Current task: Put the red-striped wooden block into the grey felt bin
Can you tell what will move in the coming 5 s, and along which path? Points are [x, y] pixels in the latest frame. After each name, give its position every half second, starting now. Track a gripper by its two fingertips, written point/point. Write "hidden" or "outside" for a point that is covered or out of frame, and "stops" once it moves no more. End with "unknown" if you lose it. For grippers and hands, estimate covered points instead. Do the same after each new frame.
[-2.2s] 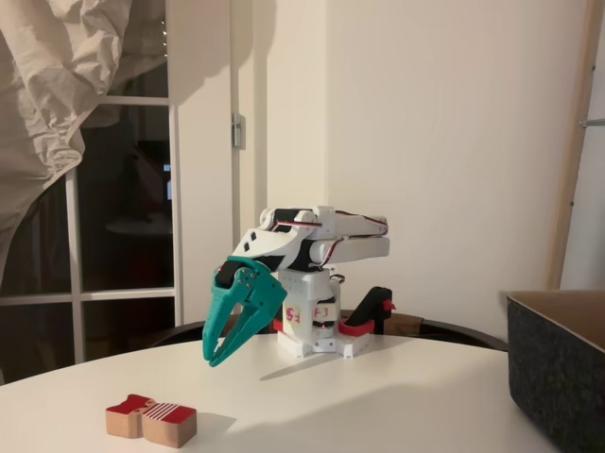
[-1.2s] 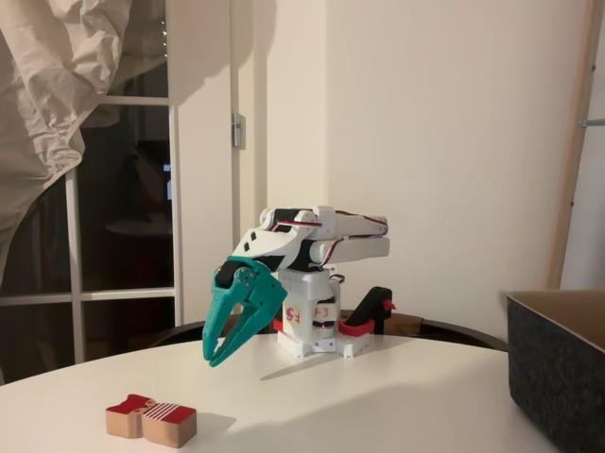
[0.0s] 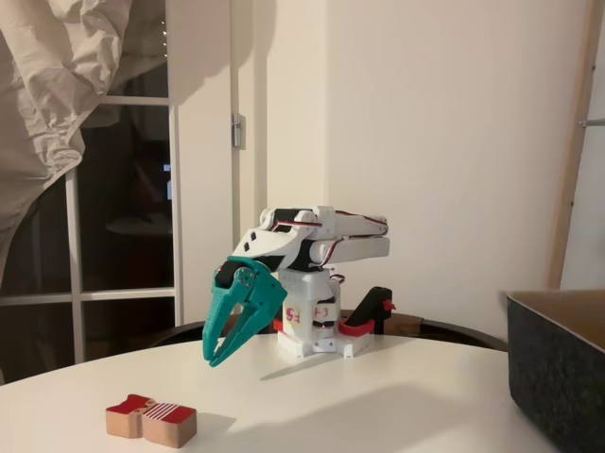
gripper: [169, 310]/[169, 310] [169, 310]/[169, 310] [169, 310]/[169, 310] [171, 294]/[164, 286] [189, 164]/[179, 154] [156, 205]/[133, 183] [169, 310]/[126, 288] [150, 341]/[94, 320] [94, 373]/[38, 352] [89, 396]/[31, 377] [101, 430]/[38, 415]

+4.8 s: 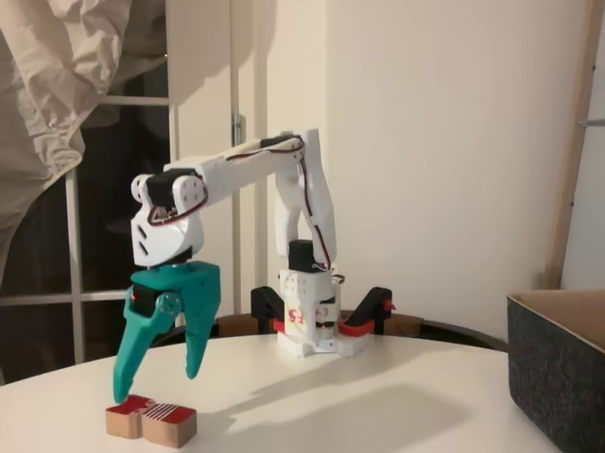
red-striped wooden block: [151, 421] [151, 421] [151, 421] [147, 419] [138, 414] [120, 379] [88, 298] [100, 208] [226, 142] [468, 140] [600, 175]
gripper: [94, 416]/[34, 399] [105, 451]/[40, 438] outside outside outside [11, 402]/outside outside [8, 136]/outside [198, 20]/[181, 2] [534, 5]/outside outside

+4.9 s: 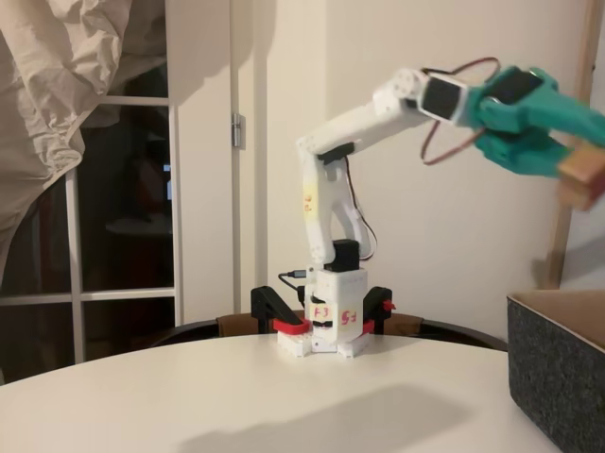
gripper: outside outside outside outside outside [282, 32]/outside [114, 149]/[88, 120] [133, 257]/[110, 230] [154, 268]/[136, 241] [164, 302]/[148, 281] [171, 312]/[170, 310]

